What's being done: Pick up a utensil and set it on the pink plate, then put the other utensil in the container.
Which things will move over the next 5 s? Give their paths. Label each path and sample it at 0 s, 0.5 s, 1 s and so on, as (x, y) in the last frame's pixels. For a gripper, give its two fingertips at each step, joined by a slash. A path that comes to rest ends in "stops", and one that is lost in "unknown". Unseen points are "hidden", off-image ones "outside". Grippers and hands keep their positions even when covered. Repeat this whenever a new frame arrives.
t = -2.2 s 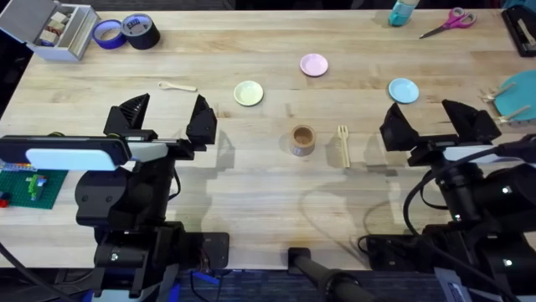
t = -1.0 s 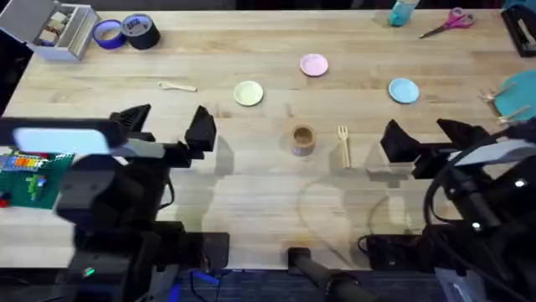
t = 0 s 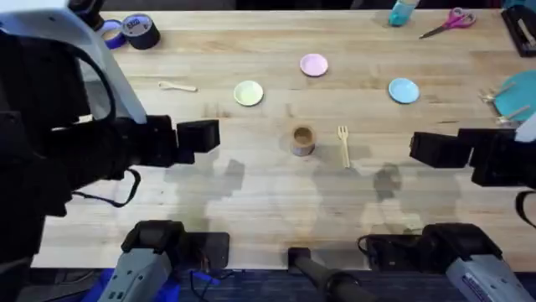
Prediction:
robot's right gripper: (417, 138)/(470, 139) (407, 128)/(454, 127) (386, 110)/(426, 114) (358, 114)/(400, 117) (341, 116)/(380, 119) (328, 131)/(367, 133) (325, 133)/(363, 135) (320, 132)/(357, 136) (326, 131)/(363, 136) (331, 131)/(369, 136) (333, 139)/(368, 143)

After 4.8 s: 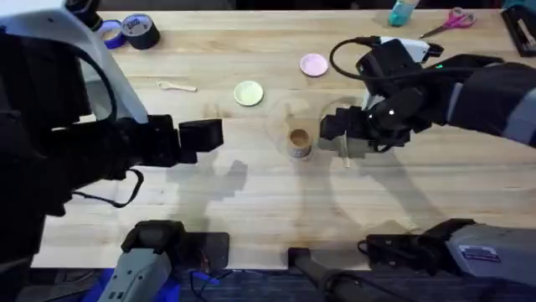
wooden fork: (344, 145) (344, 145) (344, 145) (343, 141) (341, 137) (337, 121) (331, 89) (325, 62) (318, 36) (317, 47) (316, 57)
robot's right gripper: (332, 136)/(369, 141) (334, 138)/(365, 141) (340, 137)/(353, 138) (344, 133)/(345, 133) (343, 131)/(343, 132) (337, 124)/(337, 124) (335, 67)/(335, 67) (338, 31)/(338, 31) (320, 21)/(320, 21) (318, 44)/(318, 44) (316, 53)/(316, 53)

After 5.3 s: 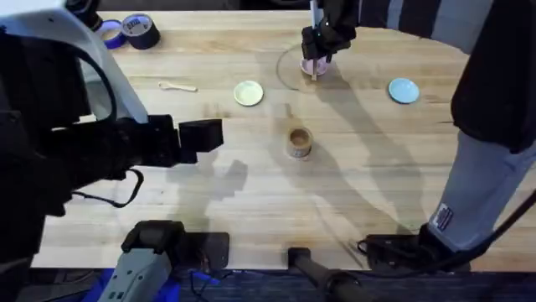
robot's left gripper: (166, 128)/(212, 127) (166, 128)/(211, 127) (166, 128)/(211, 127) (166, 128)/(212, 127) (166, 128)/(211, 127) (165, 120)/(211, 120) (163, 110)/(210, 110) (158, 110)/(206, 109) (149, 108)/(198, 105) (149, 113)/(195, 103) (161, 116)/(203, 106)
robot's right gripper: (315, 54)/(315, 54) (314, 53)/(315, 53) (311, 54)/(318, 52) (311, 53)/(318, 51) (306, 44)/(322, 41) (302, 19)/(339, 6) (325, 7)/outside outside (369, 7)/outside (354, 91)/(391, 61) (359, 133)/(387, 104)

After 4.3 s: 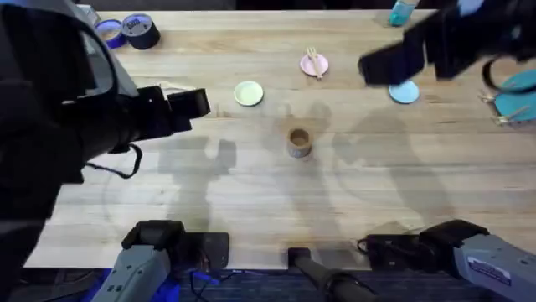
robot's left gripper: (146, 111)/(193, 102) (155, 116)/(198, 106) (170, 115)/(210, 105) (172, 110)/(208, 93) (160, 82)/(191, 54) (158, 91)/(181, 63) (161, 93)/(180, 64) (165, 93)/(182, 65) (168, 100)/(186, 74) (167, 106)/(186, 82) (168, 106)/(185, 83)
robot's right gripper: (362, 61)/(407, 33) (361, 121)/(393, 87) (359, 141)/(385, 115) (360, 148)/(385, 118) stops

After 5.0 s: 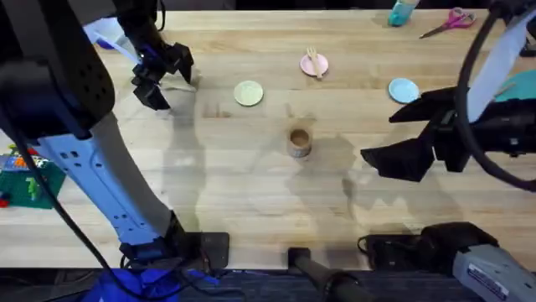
wooden spoon: (177, 86) (176, 88) (175, 89) (173, 90) (170, 90) (168, 91) (167, 91) (166, 85) (161, 58) (157, 31) (167, 29)
robot's left gripper: (168, 106)/(185, 83) (173, 99)/(181, 89) (167, 101)/(175, 90) (161, 96)/(169, 86) (163, 93)/(167, 88) (165, 91)/(165, 90) (165, 90)/(165, 90) (165, 89)/(165, 89) (162, 54)/(162, 54) (150, 12)/(150, 12) outside
robot's right gripper: (363, 148)/(389, 118) (363, 148)/(389, 118) (363, 148)/(389, 118) (363, 148)/(389, 118) (363, 148)/(389, 118) (363, 148)/(389, 118) (363, 148)/(389, 118) (363, 148)/(389, 118) (365, 147)/(392, 117) (367, 146)/(396, 117) (369, 142)/(398, 110)

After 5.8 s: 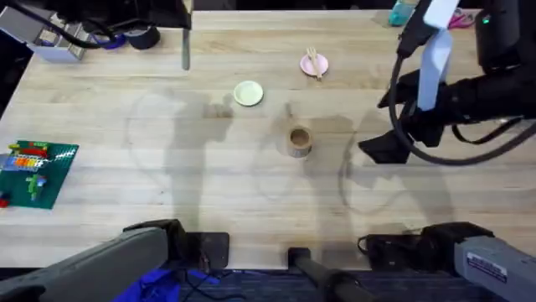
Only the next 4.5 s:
wooden spoon: (187, 35) (213, 39) (238, 44) (257, 52) (264, 65) (278, 78) (303, 87) (313, 95) (318, 105) (319, 113)
robot's left gripper: (184, 21)/(184, 21) (225, 39)/(225, 39) (246, 41)/(246, 41) (256, 34)/(256, 35) (261, 65)/(261, 65) (277, 75)/(277, 75) (304, 82)/(304, 82) (315, 90)/(316, 90) (318, 100)/(318, 100) (321, 109)/(321, 109)
robot's right gripper: (359, 141)/(377, 105) (359, 143)/(367, 104) (356, 143)/(361, 105) stops

